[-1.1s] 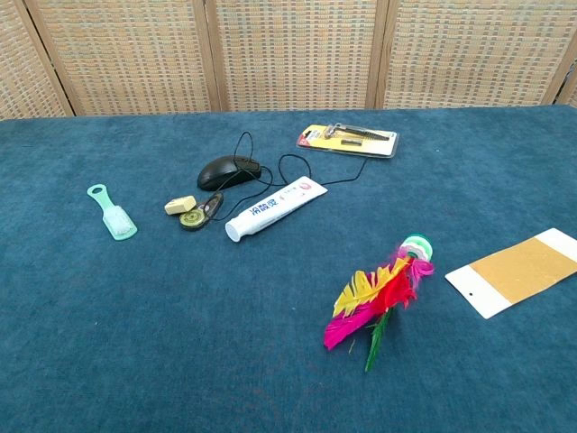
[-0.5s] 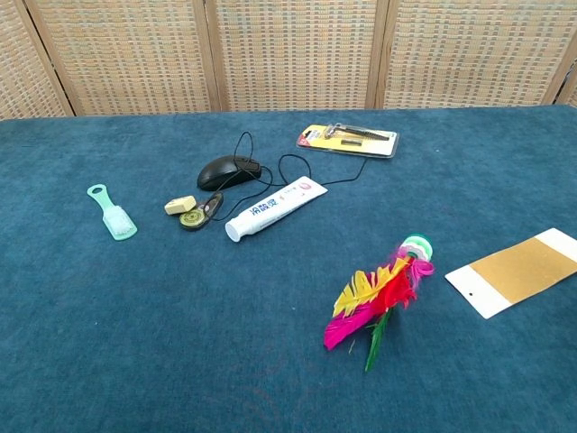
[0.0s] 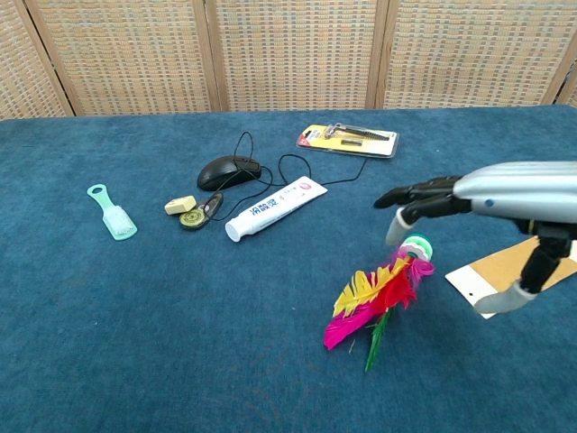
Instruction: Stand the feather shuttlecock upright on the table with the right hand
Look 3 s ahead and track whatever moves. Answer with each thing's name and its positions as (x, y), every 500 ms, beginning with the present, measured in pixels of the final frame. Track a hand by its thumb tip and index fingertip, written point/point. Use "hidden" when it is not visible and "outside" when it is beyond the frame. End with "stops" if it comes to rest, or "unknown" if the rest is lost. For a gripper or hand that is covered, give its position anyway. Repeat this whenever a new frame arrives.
colorful feather shuttlecock: (382, 292) (382, 292) (378, 292) (366, 287) (338, 265) (367, 261) (362, 260)
five-fingered robot hand: (476, 307)/(390, 244) (404, 311)/(351, 278) (384, 292)/(364, 275) (364, 278)/(358, 269) (344, 245)/(338, 233) (401, 254)/(390, 245) (422, 259)/(387, 195)

